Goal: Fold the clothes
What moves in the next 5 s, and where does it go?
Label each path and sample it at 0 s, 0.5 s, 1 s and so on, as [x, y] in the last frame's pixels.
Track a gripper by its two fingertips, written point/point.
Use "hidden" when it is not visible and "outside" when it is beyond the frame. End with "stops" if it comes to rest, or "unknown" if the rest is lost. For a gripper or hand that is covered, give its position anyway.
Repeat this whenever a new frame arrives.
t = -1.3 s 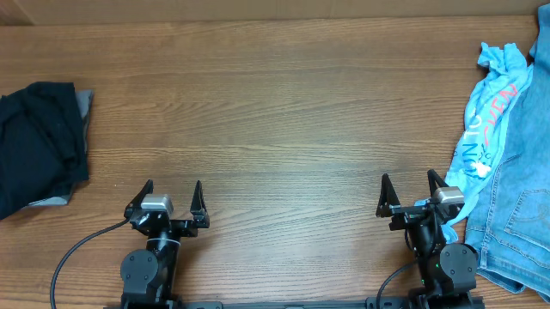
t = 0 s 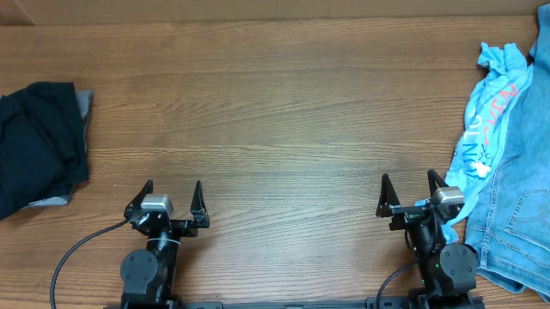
light blue printed t-shirt: [483, 137] [482, 139] [482, 141] [480, 143] [457, 139] [387, 118] [387, 118] [387, 118] [388, 118] [373, 116] [363, 117]
robot's left gripper: [153, 181]/[198, 182] [153, 182]/[198, 182] [128, 175]/[180, 170] [149, 169]/[197, 165] [149, 168]/[197, 164] [150, 167]/[197, 164] [197, 155]/[235, 155] [197, 168]/[235, 165] [188, 170]/[228, 167] [135, 161]/[179, 149] [143, 154]/[185, 143]
robot's right gripper: [384, 177]/[427, 172] [387, 182]/[429, 182] [400, 151]/[448, 159] [442, 168]/[465, 183] [404, 117]/[405, 117] [370, 116]/[400, 119] [367, 140]/[399, 143] [301, 178]/[326, 170] [302, 181]/[303, 180] [221, 137]/[221, 137] [286, 115]/[317, 108]

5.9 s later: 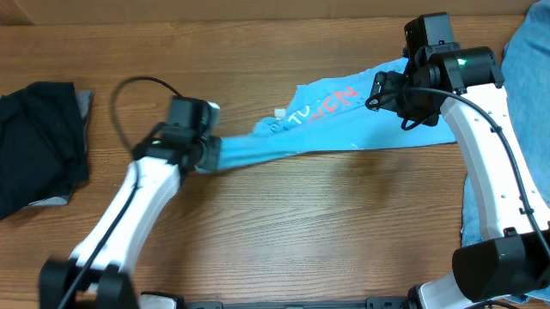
light blue printed t-shirt: [352, 117] [286, 129] [282, 129] [273, 131] [279, 136] [282, 140] [273, 142] [267, 149] stops
robot's left gripper: [201, 146]/[201, 146] [123, 137]/[123, 137] [127, 141]/[127, 141] [127, 142]/[127, 142] [126, 142]/[128, 141] [126, 143]/[129, 142] [125, 144]/[130, 143] [125, 145]/[131, 144] [116, 202]/[144, 181] [126, 198]/[155, 180] [100, 181]/[132, 163]
robot's right gripper: [372, 103]/[408, 113] [369, 132]/[404, 143] [334, 136]/[360, 137] [363, 164]/[369, 164] [345, 146]/[371, 146] [357, 140]/[382, 146] [367, 159]/[367, 159] [372, 189]/[395, 192] [365, 177]/[392, 180] stops

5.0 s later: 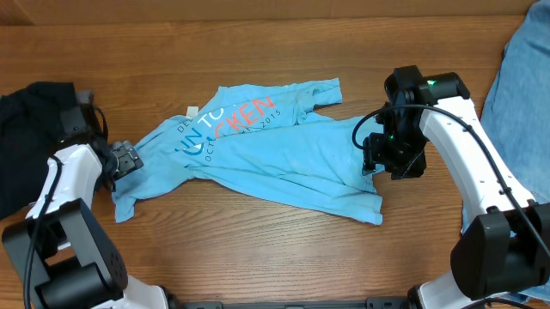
light blue printed t-shirt: [266, 150] [266, 150] [269, 150] [270, 150] [263, 144] [251, 134] [252, 140] [256, 146] [256, 145] [255, 129] [260, 120]
robot's left gripper: [100, 181]/[132, 163] [133, 174]/[134, 173] [142, 175]/[143, 174] [142, 175]/[144, 174] [143, 165]/[143, 165] [106, 104]/[106, 104] [105, 105]/[105, 105] [105, 106]/[105, 106] [105, 106]/[105, 106] [105, 109]/[105, 108] [29, 70]/[29, 70]
robot's right gripper: [364, 175]/[391, 178] [373, 174]/[400, 179] [363, 206]/[388, 215] [359, 216]/[376, 223] [370, 181]/[370, 181] [376, 134]/[379, 134] [374, 179]/[384, 181] [350, 223]/[365, 228] [333, 214]/[351, 220] [359, 200]/[359, 200] [484, 55]/[485, 55]

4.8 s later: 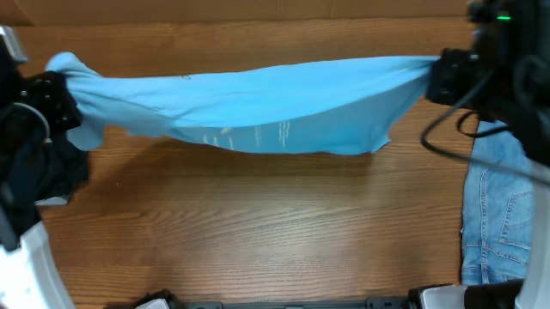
light blue printed t-shirt: [253, 106] [271, 142] [225, 60] [241, 85] [253, 108] [250, 122] [247, 119] [243, 112] [241, 109] stops
robot's left gripper: [62, 79]/[62, 79] [20, 64]/[20, 64] outside [136, 93]/[136, 93] [145, 158]/[145, 158] [133, 194]/[133, 194] [120, 196]/[120, 196] [114, 169]/[114, 169] [113, 149]/[113, 149] [110, 135]/[112, 133] [109, 157]/[127, 145]
robot's right gripper: [436, 73]/[436, 73] [497, 47]/[497, 47] outside [410, 86]/[410, 86] [410, 152]/[410, 152] [408, 176]/[408, 176] [399, 164]/[399, 164] [394, 144]/[394, 144] [374, 123]/[374, 123] [369, 125]/[372, 125] [364, 130]/[381, 131]

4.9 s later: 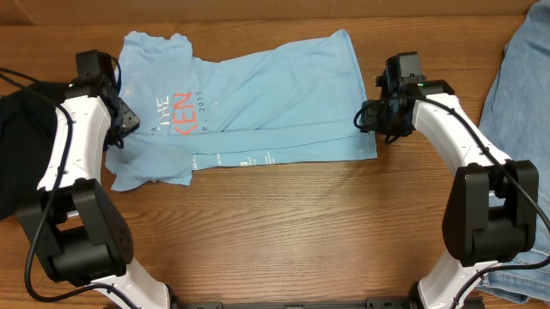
light blue printed t-shirt: [239, 107] [239, 107] [239, 107] [240, 106] [240, 106] [240, 106] [240, 106] [242, 108] [261, 121] [268, 126] [266, 133]
robot's left gripper: [105, 145]/[123, 132] [119, 190]/[140, 177] [132, 174]/[143, 167] [143, 140]/[143, 140] [129, 141]/[141, 133] [121, 155]/[132, 148] [131, 160]/[144, 153] [133, 167]/[146, 160] [128, 182]/[139, 176] [149, 186]/[165, 176] [149, 212]/[150, 212]
robot's right gripper: [362, 126]/[383, 128] [363, 156]/[377, 157] [363, 158]/[377, 159] [363, 158]/[377, 159] [363, 158]/[377, 160] [366, 119]/[380, 120] [359, 141]/[372, 141] [369, 162]/[376, 163] [406, 189]/[406, 189] [408, 189]/[409, 189] [410, 191]/[410, 191]

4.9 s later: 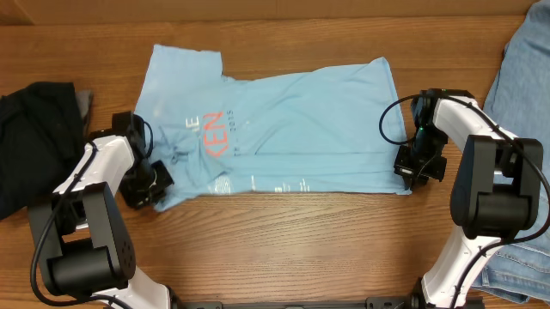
light blue printed t-shirt: [266, 130] [263, 144] [263, 145] [263, 145] [263, 145] [263, 145] [263, 145] [263, 145] [263, 146] [263, 153] [262, 163]
robot's left gripper: [159, 201]/[160, 201] [141, 218]/[141, 218] [119, 182]/[133, 173] [107, 92]/[149, 78] [131, 91]/[163, 84] [151, 96]/[152, 96] [156, 102]/[156, 102] [158, 107]/[158, 107] [158, 107]/[158, 106] [145, 95]/[145, 95] [134, 115]/[135, 115]
robot's right gripper: [409, 190]/[409, 190] [412, 196]/[412, 196] [414, 165]/[431, 171] [401, 92]/[439, 98] [400, 102]/[437, 107] [404, 105]/[433, 109] [383, 76]/[413, 80] [357, 70]/[387, 71] [372, 76]/[372, 76] [393, 95]/[393, 95] [404, 105]/[404, 106]

